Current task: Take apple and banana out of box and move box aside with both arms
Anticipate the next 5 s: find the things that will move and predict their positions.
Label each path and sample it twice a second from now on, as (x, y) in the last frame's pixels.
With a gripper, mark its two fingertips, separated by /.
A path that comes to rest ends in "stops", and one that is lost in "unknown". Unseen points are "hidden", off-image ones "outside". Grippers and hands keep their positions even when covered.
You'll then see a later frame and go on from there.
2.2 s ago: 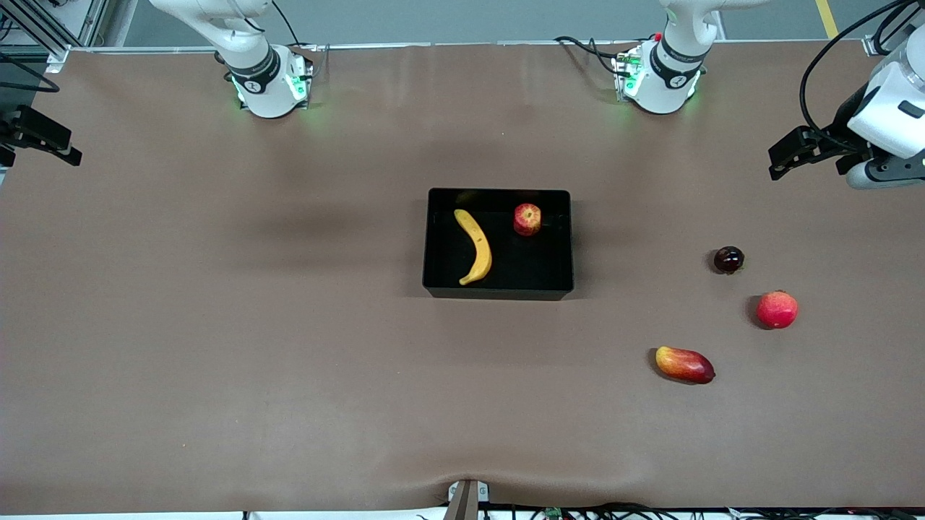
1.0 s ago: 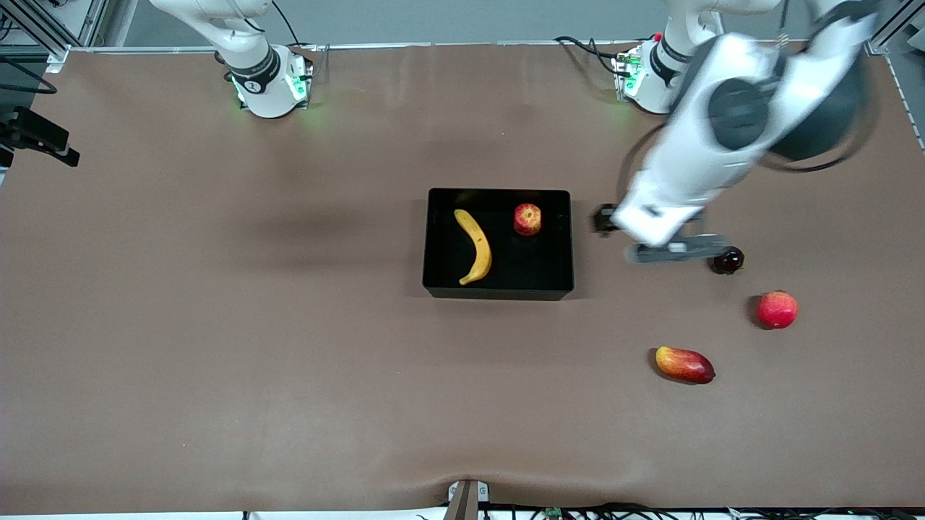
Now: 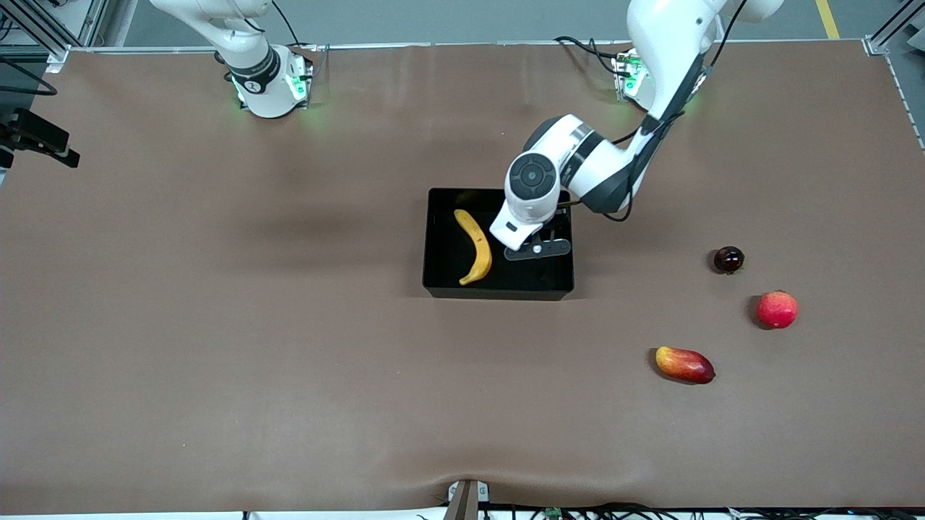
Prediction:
red-yellow apple: hidden hidden (530, 222) (610, 237) (679, 262) (713, 294) (716, 304) (714, 305) hidden (717, 308) (717, 308)
robot's left gripper: (512, 228)/(551, 223) (511, 222)/(545, 217) (512, 222)/(539, 218) (579, 238)/(612, 231) (672, 274)/(703, 263) (708, 307)/(736, 296) (702, 310)/(728, 300) (700, 316)/(735, 302) (673, 309)/(717, 297) (593, 284)/(638, 277) (522, 275)/(565, 273)

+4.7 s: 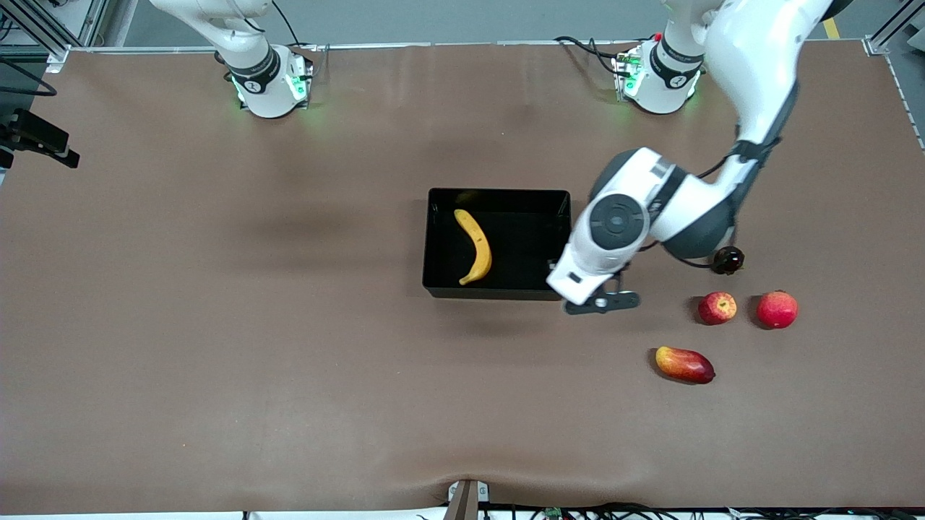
yellow banana: (476, 247) (476, 247) (476, 247) (476, 247) (476, 247) (476, 247) (472, 248) (466, 251) (471, 257) (519, 275) (623, 294)
robot's left gripper: (561, 276)/(605, 270) (498, 264)/(539, 266) (475, 253)/(514, 256) (469, 257)/(507, 260) (462, 262)/(499, 266) (456, 260)/(493, 263) (456, 256)/(485, 259) (462, 260)/(477, 262) (468, 269)/(483, 270) (521, 286)/(539, 286) (635, 311)/(654, 310)
robot's right gripper: (16, 162)/(77, 162) (16, 162)/(77, 162) (15, 162)/(77, 162) (15, 163)/(77, 162) (16, 163)/(77, 162) (16, 163)/(77, 162) (16, 163)/(77, 163) (17, 165)/(79, 164) (43, 181)/(101, 179) (106, 195)/(161, 187) (243, 201)/(295, 197)

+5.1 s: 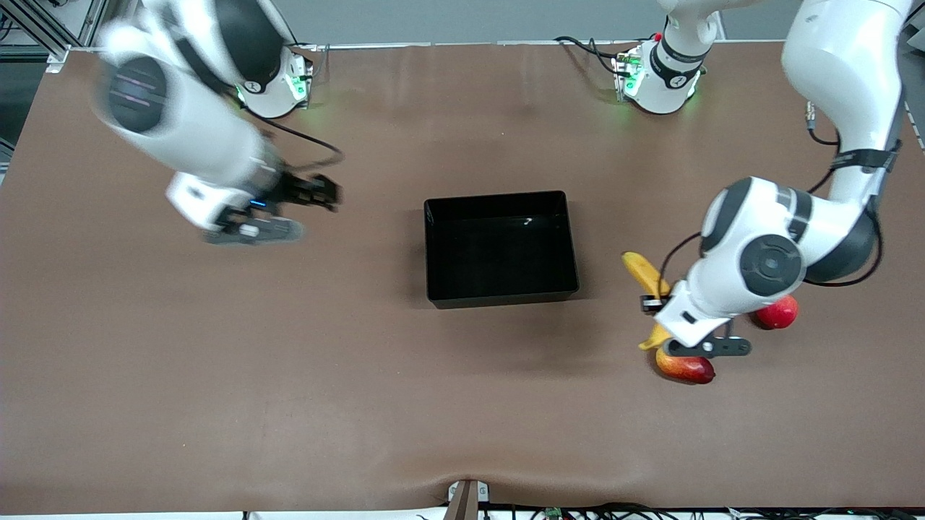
yellow banana: (650, 299) (672, 259) (659, 218) (655, 206) (660, 207) (670, 236) (676, 260) stops
black box: (500, 248) (500, 248) (500, 248) (500, 248) (492, 244) (439, 247) (317, 248) (241, 255) (215, 257) (200, 259) (202, 259)
robot's left gripper: (656, 311)/(674, 311) (671, 267)/(689, 268) (662, 227)/(679, 228) (660, 215)/(676, 215) (664, 215)/(680, 214) (672, 245)/(688, 244) (678, 269)/(695, 268) (707, 272)/(755, 268) (816, 266)/(882, 257) (885, 233)/outside (869, 219)/outside
robot's right gripper: (286, 212)/(337, 208) (378, 241)/(422, 237) (408, 252)/(448, 247) (420, 254)/(440, 251) (424, 252)/(427, 251) (365, 241)/(368, 241) (234, 241)/(237, 241) (163, 247)/(165, 247) (121, 250)/(124, 250) (127, 251)/(138, 251) (68, 274)/(109, 267)

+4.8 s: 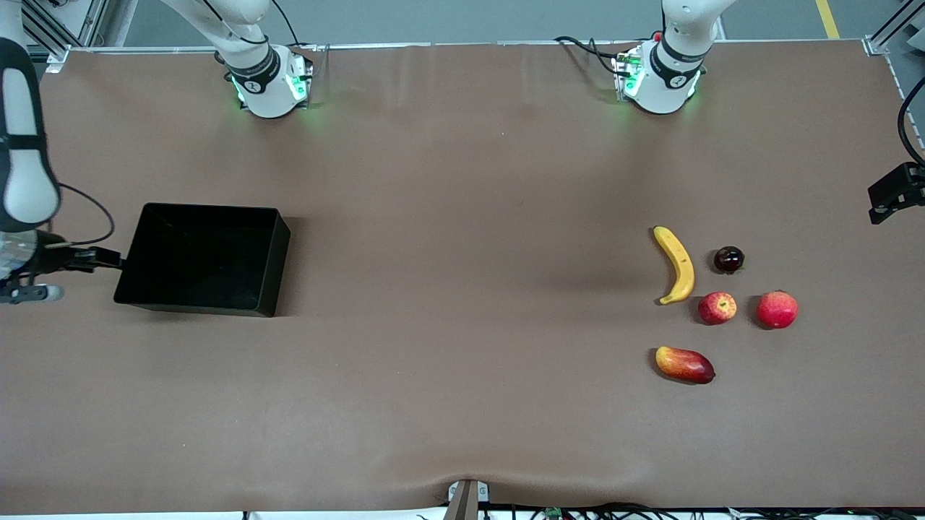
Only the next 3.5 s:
robot's left gripper: (873, 220)/outside (848, 205)/(918, 197) (812, 180)/(873, 168) (780, 169)/(838, 158) (787, 168)/(847, 157) (811, 166)/(877, 154) (812, 168)/(877, 156) (801, 172)/(867, 166)
robot's right gripper: (92, 267)/(124, 264) (44, 291)/(93, 279) (76, 263)/(127, 258) (49, 177)/(105, 173) (45, 145)/(102, 143) (41, 150)/(99, 149) stops

